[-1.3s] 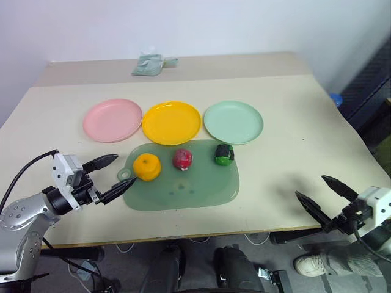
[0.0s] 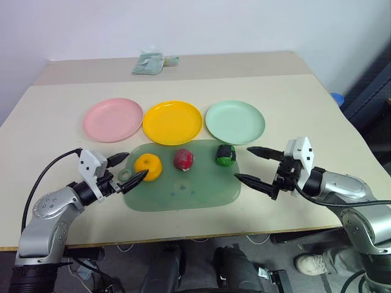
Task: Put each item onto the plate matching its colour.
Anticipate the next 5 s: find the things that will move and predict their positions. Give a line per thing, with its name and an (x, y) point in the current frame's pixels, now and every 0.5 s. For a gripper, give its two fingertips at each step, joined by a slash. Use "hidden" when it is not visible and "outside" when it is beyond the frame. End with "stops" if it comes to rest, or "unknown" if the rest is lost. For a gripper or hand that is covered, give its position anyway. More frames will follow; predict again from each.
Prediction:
orange fruit: (147, 167) (150, 147) (152, 122) (155, 96) (169, 110) (175, 121) stops
red fruit: (183, 159) (184, 159) (185, 159) (187, 159) (186, 159) (185, 159) (185, 160) (182, 158) (135, 128) (109, 117) (114, 125)
left gripper: (129, 153)/(149, 170) (137, 136)/(156, 150) (143, 113)/(161, 123) (148, 90)/(167, 96) (163, 101)/(182, 107) (171, 117)/(188, 131) (179, 135)/(193, 150) (182, 147)/(193, 161) (130, 120)/(145, 124) (97, 106)/(121, 102) (123, 115)/(146, 122)
right gripper: (246, 148)/(234, 174) (245, 144)/(234, 170) (244, 136)/(232, 164) (242, 129)/(230, 157) (249, 127)/(233, 152) (255, 132)/(237, 156) (265, 144)/(246, 169) (272, 153)/(254, 179) (270, 148)/(251, 173) (265, 139)/(247, 164) (248, 129)/(226, 149)

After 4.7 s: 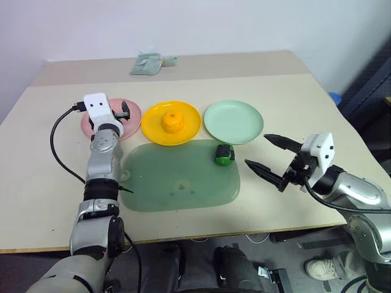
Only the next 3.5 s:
red fruit: (110, 121) (115, 126) stops
green fruit with black patches: (225, 155) (224, 155) (223, 154) (224, 144) (231, 106) (236, 104) (235, 113) (232, 112)
left gripper: (95, 106)/(124, 101) (135, 123)/(154, 137) (149, 147)/(160, 171) (154, 154)/(163, 181) (155, 151)/(168, 175) (151, 145)/(168, 165) (145, 142)/(165, 160) (141, 145)/(162, 164)
right gripper: (263, 135)/(244, 160) (241, 129)/(219, 147) (233, 139)/(215, 155) (229, 136)/(214, 153) (236, 101)/(222, 111) (241, 99)/(225, 105) (252, 117)/(234, 127) (281, 146)/(258, 164)

